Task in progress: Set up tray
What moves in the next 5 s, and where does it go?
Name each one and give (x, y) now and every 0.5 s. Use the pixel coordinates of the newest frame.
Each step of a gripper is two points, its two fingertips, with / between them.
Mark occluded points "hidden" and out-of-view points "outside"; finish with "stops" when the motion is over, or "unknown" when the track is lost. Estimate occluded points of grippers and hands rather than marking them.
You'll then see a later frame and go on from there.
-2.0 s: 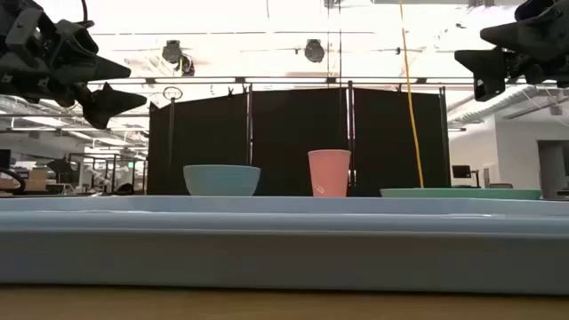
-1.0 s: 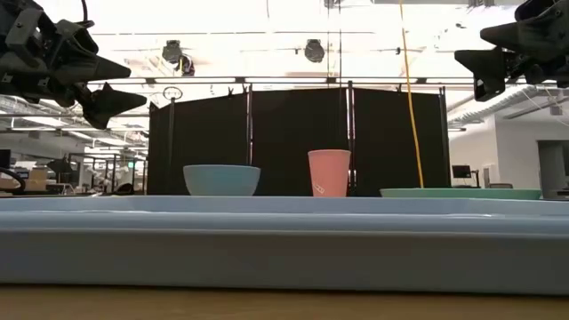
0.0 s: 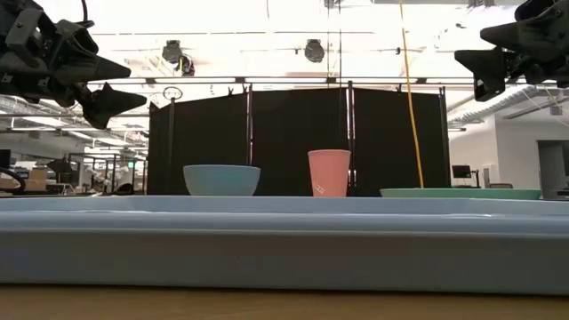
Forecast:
robot's left gripper: (145, 100)/(129, 74) (145, 100)/(129, 74) (145, 100)/(129, 74) (146, 100)/(129, 74) (149, 99)/(141, 77) (144, 106)/(151, 93) (145, 106)/(151, 92) (145, 107)/(151, 92) stops
robot's right gripper: (467, 77)/(447, 91) (467, 77)/(447, 91) (467, 77)/(447, 91) (467, 67)/(446, 81) (467, 66)/(446, 81) (467, 59)/(447, 75) (434, 90)/(436, 101) (422, 77)/(428, 88) (370, 119)/(379, 125) (343, 152)/(353, 155) (333, 149)/(343, 151)

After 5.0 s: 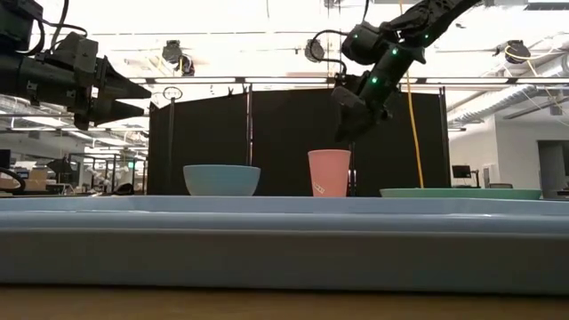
pink cup: (330, 176) (330, 176) (330, 176) (332, 176) (334, 175) (349, 172) (373, 166) (395, 162) (404, 166) (411, 169) (413, 170)
robot's right gripper: (333, 149)/(343, 151) (329, 149)/(341, 150) (335, 157)/(348, 159) (333, 165)/(347, 168) (336, 165)/(338, 165) (318, 147)/(318, 147) (343, 113)/(343, 114) (385, 166)/(385, 166) (387, 144)/(387, 144) (397, 151)/(397, 151) (398, 152)/(398, 152)

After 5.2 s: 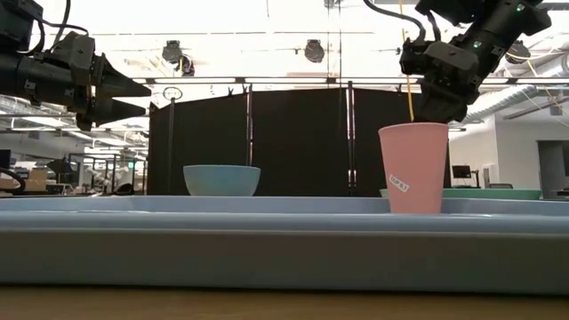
green plate: (461, 196) (461, 196) (461, 196) (461, 196) (461, 196) (462, 193) (478, 190) (474, 174) (416, 136) (350, 88) (313, 69)
robot's right gripper: (399, 152)/(399, 152) (398, 150)/(399, 152) (394, 148)/(397, 152) (406, 120)/(411, 126) (482, 161)/(485, 164) (477, 202)/(482, 203) (471, 226)/(475, 225) (452, 212)/(452, 212) (391, 125)/(391, 125) (338, 57)/(338, 57) (301, 7)/(301, 7)

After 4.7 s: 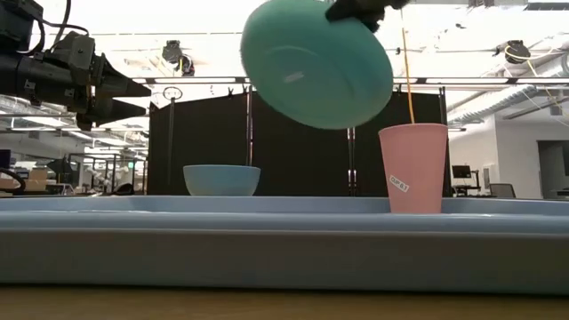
green plate: (317, 62) (310, 75) (336, 86) (398, 95) (442, 152) (452, 191) stops
robot's left gripper: (146, 111)/(150, 94) (146, 111)/(150, 94) (146, 111)/(150, 95) (146, 112)/(150, 95) (146, 112)/(150, 95) (146, 112)/(150, 94) (147, 113)/(149, 92) (145, 136)/(157, 112) (160, 149)/(180, 131) (165, 184)/(187, 167) (187, 179)/(203, 167)
robot's right gripper: (319, 32)/(319, 32) (303, 13)/(303, 13) (366, 18)/(366, 18) (491, 41)/(491, 41) (506, 47)/(497, 60) (478, 5)/(452, 52) (265, 18)/(266, 34) (283, 40)/(285, 45) (324, 62)/(326, 64) (332, 64)/(334, 66) (332, 64)/(334, 66)

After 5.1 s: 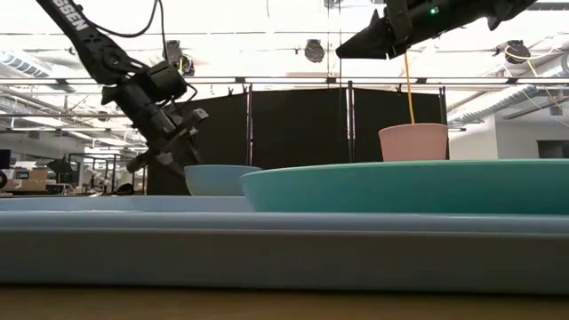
blue bowl: (224, 183) (231, 153) (233, 110) (236, 95) (257, 73) (260, 62) (280, 65) (312, 76) (347, 90) (396, 111) (436, 130)
robot's left gripper: (189, 178)/(202, 169) (201, 170)/(201, 170) (215, 122)/(216, 121) (223, 123)/(223, 122) (248, 107)/(248, 106) (253, 95)/(253, 94) (259, 77)/(259, 76) (265, 69)/(266, 59) (259, 20)/(260, 7) outside outside
robot's right gripper: (332, 65)/(334, 67) (333, 69)/(335, 72) (336, 53)/(335, 58) (336, 18)/(327, 23) (311, 56)/(302, 60) (310, 48)/(301, 56) (309, 69)/(304, 71) (320, 76)/(320, 76) (384, 49)/(384, 49) (435, 129)/(435, 129) (483, 126)/(483, 126)

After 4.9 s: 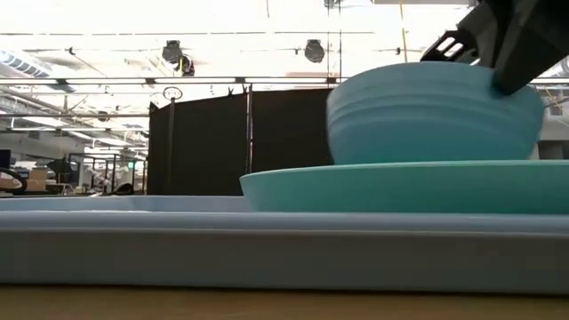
blue bowl: (435, 129) (439, 137) (439, 143) (447, 150) (484, 154) (489, 148) stops
robot's left gripper: outside (206, 14)/(203, 2) (174, 66)/(173, 57) (167, 65)/(165, 56) (167, 69)/(164, 60) (167, 69)/(164, 60) (167, 71)/(164, 63) (156, 69)/(153, 60) (153, 82)/(151, 74) (153, 82)/(152, 73) (150, 104)/(150, 95)
robot's right gripper: (472, 124)/(472, 124) (487, 148)/(487, 148) (472, 143)/(472, 143) (485, 156)/(474, 163) (475, 124)/(445, 148) (423, 81)/(397, 110) outside/(331, 23) outside (439, 28)/(429, 40) (412, 77)/(407, 84) (408, 81)/(404, 87)

